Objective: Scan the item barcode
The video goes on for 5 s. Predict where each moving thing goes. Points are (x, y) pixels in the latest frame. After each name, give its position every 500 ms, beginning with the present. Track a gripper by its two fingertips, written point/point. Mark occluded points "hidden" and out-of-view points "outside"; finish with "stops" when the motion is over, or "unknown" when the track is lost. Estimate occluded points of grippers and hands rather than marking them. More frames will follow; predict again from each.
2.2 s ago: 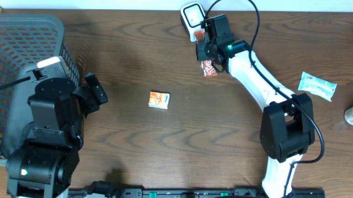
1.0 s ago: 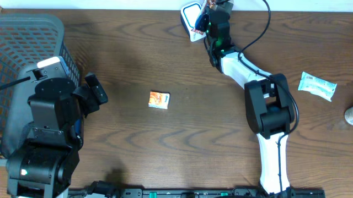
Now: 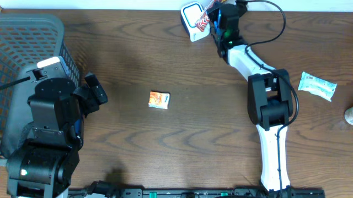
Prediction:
red candy bar: (210, 12) (224, 41) (260, 52) (296, 63) (325, 77) (344, 93) (350, 99) stops
robot's right gripper: (217, 4)/(217, 4) (231, 30)/(231, 30) (273, 48)/(273, 48) (305, 55)/(305, 55) (346, 69)/(346, 69) outside (323, 53)/(334, 69) (221, 57)/(242, 68) (177, 77)/(179, 77) (153, 78)/(153, 78) (150, 86)/(150, 86)

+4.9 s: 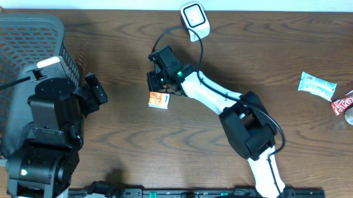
small orange and white packet: (159, 100) (160, 101) (160, 102) (161, 103) (161, 103) (161, 103) (161, 103) (161, 103) (162, 103) (166, 105) (167, 105)
robot's right gripper: (150, 82)/(150, 82) (150, 105)/(150, 105) (163, 119)/(163, 119) (145, 104)/(168, 99) (145, 89)/(169, 101) (149, 85)/(170, 100) (151, 87)/(171, 101) (149, 85)/(169, 100) (153, 91)/(173, 105) (156, 95)/(177, 108) (161, 101)/(181, 113)

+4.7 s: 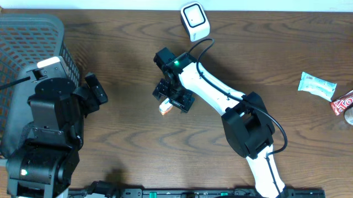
small orange and white packet: (167, 105) (167, 105) (166, 106) (167, 106) (171, 105) (180, 104) (186, 103) (187, 100) hidden hidden hidden
robot's right gripper: (160, 100)/(180, 112) (159, 101)/(177, 113) (160, 107)/(173, 118) (163, 110)/(169, 114) (169, 109)/(173, 110) (179, 108)/(183, 108) (181, 108)/(185, 108) (182, 106)/(185, 105) (186, 86)/(189, 85) (202, 24)/(205, 23) outside

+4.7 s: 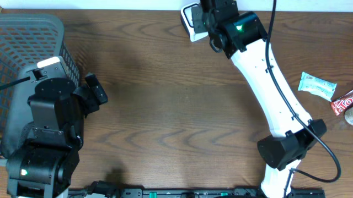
small orange and white packet: hidden hidden hidden (199, 10) (199, 8) hidden hidden hidden hidden (342, 82) (342, 81)
robot's right gripper: (205, 8)/(209, 8) outside outside (196, 11)/(199, 11) (196, 3)/(199, 3) (201, 6)/(204, 5) (261, 12)/(265, 12) (340, 43)/(344, 44) (344, 74)/outside (347, 43)/outside outside

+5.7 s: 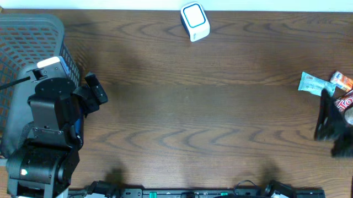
robot's left gripper: (54, 89)/(91, 76) (54, 89)/(91, 76) (54, 89)/(91, 76) (54, 89)/(91, 76) (54, 89)/(91, 76) (54, 89)/(91, 76) (53, 87)/(90, 74) (63, 117)/(95, 105) (90, 114)/(119, 110) (95, 113)/(124, 113) (92, 113)/(122, 112)
robot's right gripper: (326, 91)/outside (306, 136)/outside (273, 104)/(312, 101) (260, 107)/(292, 107) (257, 111)/(287, 112) stops

